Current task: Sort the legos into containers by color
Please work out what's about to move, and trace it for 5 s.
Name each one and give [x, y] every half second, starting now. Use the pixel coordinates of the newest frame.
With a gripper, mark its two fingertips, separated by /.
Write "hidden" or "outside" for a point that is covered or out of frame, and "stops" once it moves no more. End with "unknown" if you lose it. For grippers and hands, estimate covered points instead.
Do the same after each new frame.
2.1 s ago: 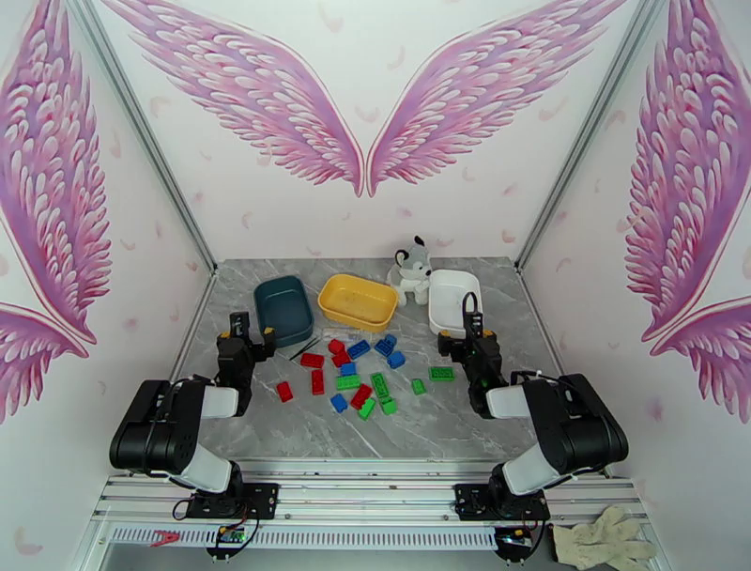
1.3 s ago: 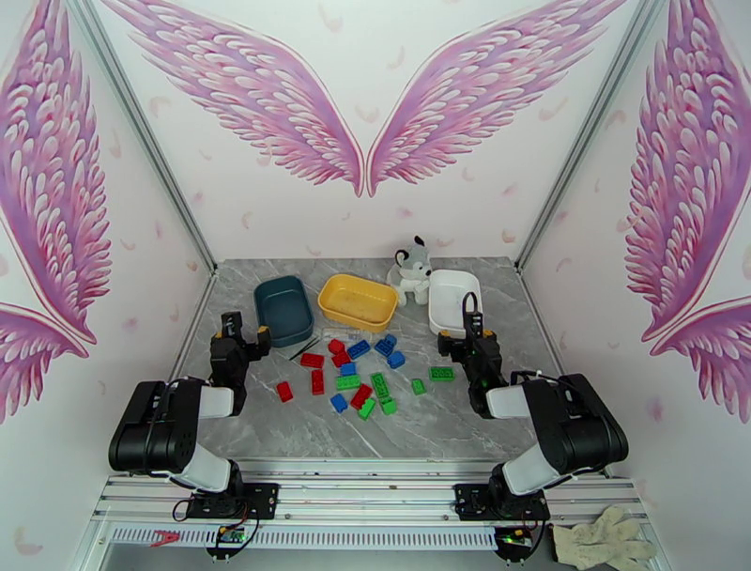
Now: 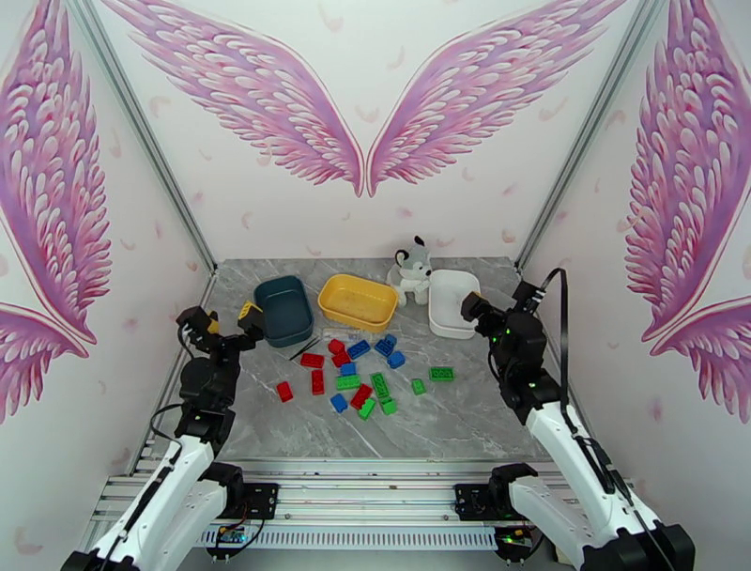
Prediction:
long green lego brick: [380, 387] [380, 387] [380, 387] [380, 387] [380, 387] [380, 387] [381, 390] [381, 390] [380, 389] [381, 386] [392, 374]
left gripper: [212, 315]/[249, 304] [222, 340]/[252, 315] [289, 342]/[310, 331] [307, 352]/[323, 340] [305, 350]/[322, 339] [315, 356]/[331, 345] [315, 356]/[332, 345] [315, 356]/[332, 345] [315, 356]/[332, 345] [318, 357]/[335, 346] [334, 366]/[350, 355]
right gripper: [472, 295]/[501, 315] [459, 322]/[479, 345] [416, 335]/[435, 345] [370, 352]/[387, 359] [372, 367]/[391, 367] [374, 384]/[394, 380] [373, 390]/[393, 384] [373, 388]/[393, 384] [370, 385]/[390, 382] [373, 385]/[388, 381] [383, 373]/[399, 370]

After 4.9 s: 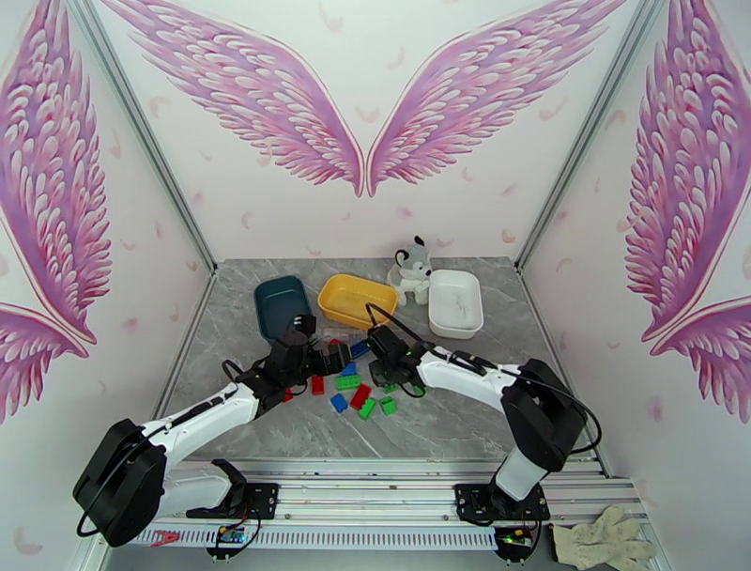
long green lego brick: [386, 381] [429, 333] [447, 313] [448, 311] [449, 310] [449, 310] [449, 310] [449, 310] [449, 310] [449, 310] hidden
left gripper: [331, 364]/[347, 354] [352, 379]/[369, 365] [358, 382]/[375, 367] [353, 377]/[370, 363] [349, 372]/[366, 359] [348, 370]/[364, 358] [346, 369]/[363, 356] [346, 369]/[363, 356] [347, 370]/[363, 357] [351, 373]/[367, 361] [362, 380]/[378, 369]
right gripper: [377, 379]/[393, 376] [422, 333]/[437, 329] [433, 327]/[448, 324] [420, 349]/[438, 350] [410, 373]/[430, 376] [408, 392]/[430, 393] [402, 393]/[426, 392] [404, 390]/[426, 387] [409, 391]/[425, 386] [410, 387]/[425, 383] [423, 347]/[437, 344]

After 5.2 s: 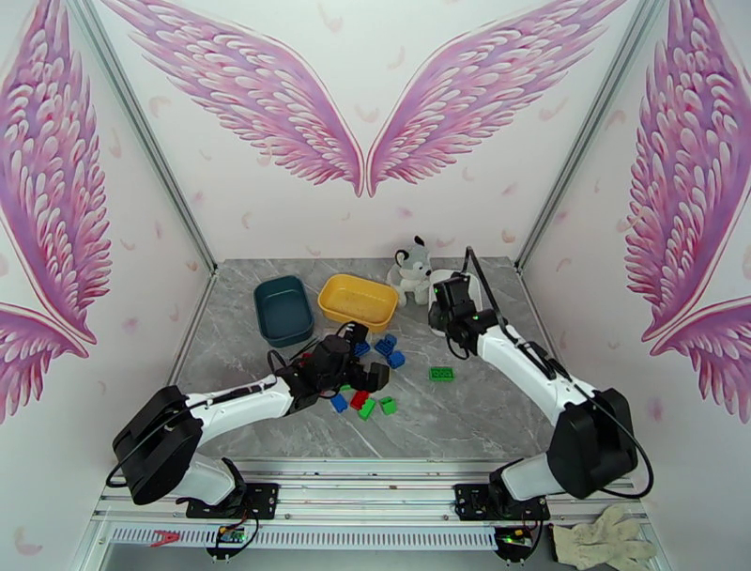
small green lego brick: [388, 405] [388, 405] [388, 405] [388, 405] hidden hidden hidden hidden hidden hidden [441, 314]
left gripper: [368, 384]/[385, 372] [368, 384]/[385, 372] [350, 373]/[366, 362] [330, 362]/[345, 350] [332, 361]/[347, 349] [333, 360]/[348, 348] [347, 371]/[364, 358] [385, 394]/[401, 382] [384, 393]/[400, 380] [366, 381]/[381, 368] [334, 362]/[350, 351]
right gripper: [432, 322]/[446, 320] [436, 299]/[456, 299] [416, 343]/[438, 344] [392, 397]/[413, 398] [386, 404]/[405, 402] [381, 410]/[398, 406] [404, 375]/[417, 374] [431, 315]/[448, 317] [430, 307]/[450, 312] [416, 328]/[437, 334] [385, 384]/[403, 389]

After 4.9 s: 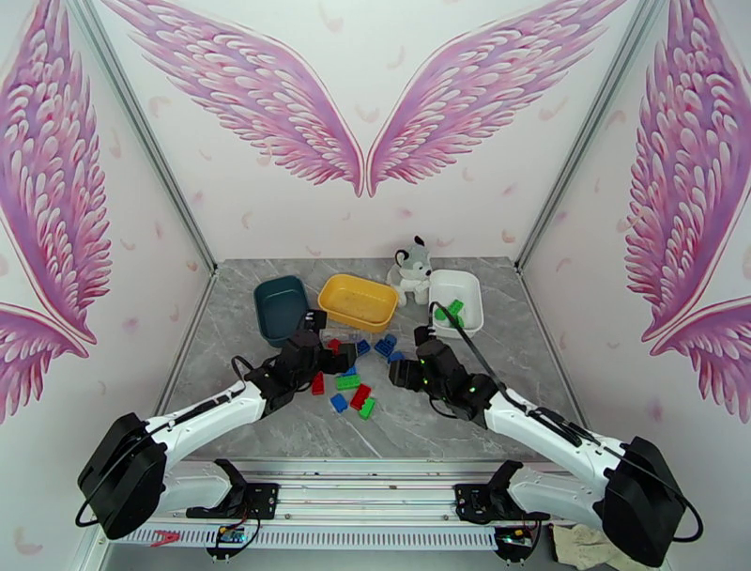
green lego brick: [366, 409] [366, 409] hidden hidden hidden hidden hidden hidden hidden [446, 318] [446, 318]
left gripper: [338, 364]/[354, 352] [323, 358]/[339, 346] [308, 353]/[325, 341] [309, 352]/[326, 340] [311, 353]/[328, 341] [328, 362]/[345, 350] [350, 374]/[367, 361] [364, 382]/[381, 369] [358, 377]/[375, 364] [350, 369]/[367, 355] [354, 372]/[371, 359]
right gripper: [392, 372]/[411, 377] [367, 418]/[382, 423] [353, 429]/[370, 436] [352, 415]/[371, 423] [356, 407]/[372, 415] [384, 376]/[398, 382] [420, 336]/[433, 339] [440, 305]/[456, 308] [433, 324]/[455, 329] [429, 366]/[451, 371] [424, 380]/[449, 383]

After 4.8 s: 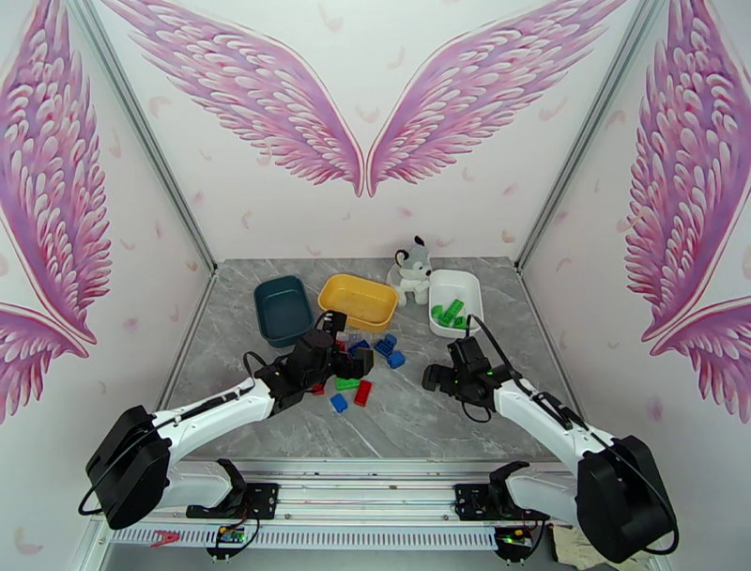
long green lego brick: hidden hidden [441, 374] [441, 372] [447, 346] [458, 309] stops
left gripper: [353, 371]/[370, 358] [357, 374]/[373, 361] [357, 374]/[373, 361] [357, 375]/[374, 362] [361, 377]/[378, 365] [363, 378]/[380, 365] [346, 369]/[363, 356] [312, 355]/[330, 342] [295, 348]/[313, 335] stops
right gripper: [426, 381]/[448, 384] [420, 378]/[451, 382] [422, 371]/[456, 377] [425, 369]/[455, 375] [430, 341]/[459, 348] [433, 299]/[465, 308] [408, 316]/[441, 322] [357, 363]/[389, 362] [330, 387]/[361, 382] [331, 386]/[360, 381] [338, 383]/[365, 379]

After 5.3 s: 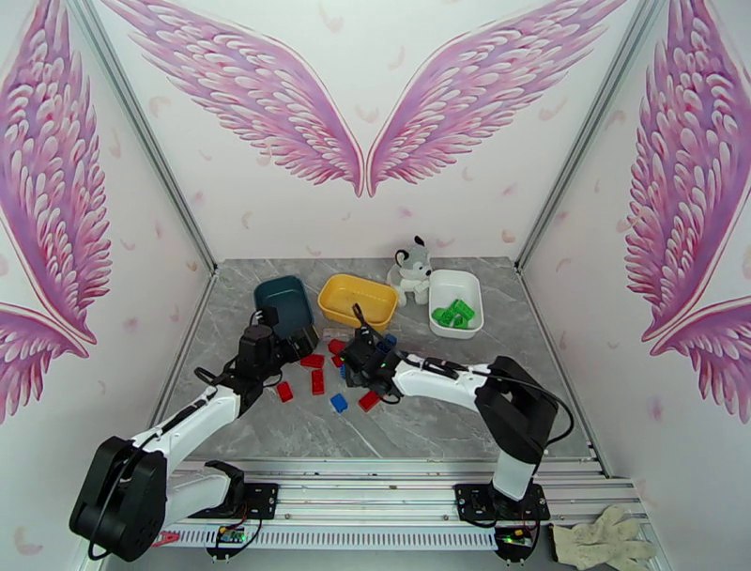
left gripper: [298, 349]/[316, 336] [358, 373]/[375, 361] [362, 379]/[379, 366] [364, 378]/[380, 365] [366, 390]/[383, 377] [368, 412]/[384, 399] [367, 414]/[382, 401] [352, 392]/[364, 382] [323, 350]/[334, 342] [296, 313]/[309, 304] [293, 316]/[310, 304]
right gripper: [347, 379]/[373, 377] [426, 318]/[452, 319] [430, 294]/[459, 301] [419, 324]/[444, 330] [407, 353]/[428, 359] [403, 357]/[424, 363] [407, 353]/[428, 360] [408, 355]/[429, 362] [394, 364]/[415, 368] [369, 376]/[391, 376] [364, 379]/[386, 378]

